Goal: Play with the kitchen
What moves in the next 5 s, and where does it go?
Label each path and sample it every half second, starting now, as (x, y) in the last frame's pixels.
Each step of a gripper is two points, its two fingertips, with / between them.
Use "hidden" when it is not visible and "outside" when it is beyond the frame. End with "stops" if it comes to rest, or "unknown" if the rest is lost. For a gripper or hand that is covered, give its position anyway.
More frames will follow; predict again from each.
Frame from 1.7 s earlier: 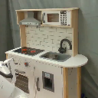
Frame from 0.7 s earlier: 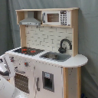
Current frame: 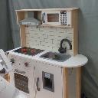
white robot gripper: (8, 53)/(13, 62) (6, 52)/(13, 61) (6, 53)/(13, 61) (6, 56)/(12, 64) (6, 56)/(12, 64) (6, 56)/(13, 63) (7, 57)/(13, 63) (8, 57)/(13, 64) (9, 58)/(14, 65) (8, 58)/(14, 65) (6, 57)/(12, 64)

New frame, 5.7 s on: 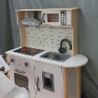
white robot gripper: (3, 56)/(9, 64) (3, 53)/(10, 60) (3, 50)/(10, 57) (3, 47)/(10, 54) (4, 44)/(11, 51) (4, 41)/(13, 48) (6, 38)/(14, 43) (8, 34)/(16, 39) (9, 30)/(17, 34) (11, 28)/(18, 31) (13, 26)/(20, 28)

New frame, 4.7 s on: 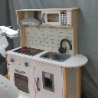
white robot gripper: (11, 27)/(19, 30) (14, 25)/(21, 27) (19, 23)/(26, 24) (24, 22)/(32, 23) (30, 23)/(37, 24) (35, 23)/(42, 24) (40, 23)/(47, 23) (40, 22)/(47, 23) (36, 22)/(43, 23) (33, 23)/(40, 25) (32, 27)/(39, 30)

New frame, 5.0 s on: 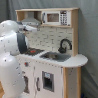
white robot gripper: (32, 27)/(39, 30) (33, 30)/(38, 34) (34, 32)/(38, 37) (35, 34)/(37, 40) (35, 37)/(35, 44) (34, 39)/(33, 47) (35, 40)/(32, 48) (38, 40)/(34, 48) (41, 41)/(36, 49) (45, 43)/(38, 50) (49, 46)/(41, 52)

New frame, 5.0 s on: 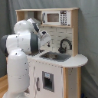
white robot gripper: (49, 46)/(41, 52) (51, 50)/(43, 53) (52, 53)/(44, 55) (51, 54)/(43, 54) (44, 46)/(37, 48) (42, 41)/(34, 45) (39, 38)/(31, 43) (35, 38)/(27, 43) (30, 39)/(23, 43) (26, 40)/(19, 44) (21, 42)/(15, 46)

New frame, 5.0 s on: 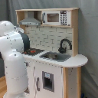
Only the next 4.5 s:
white robot gripper: (21, 42)/(15, 46) (20, 45)/(14, 50) (18, 49)/(13, 54) (17, 52)/(12, 58) (17, 56)/(13, 61) (17, 59)/(14, 65) (18, 61)/(15, 68) (20, 63)/(18, 71) (21, 64)/(20, 72) (22, 65)/(21, 73)

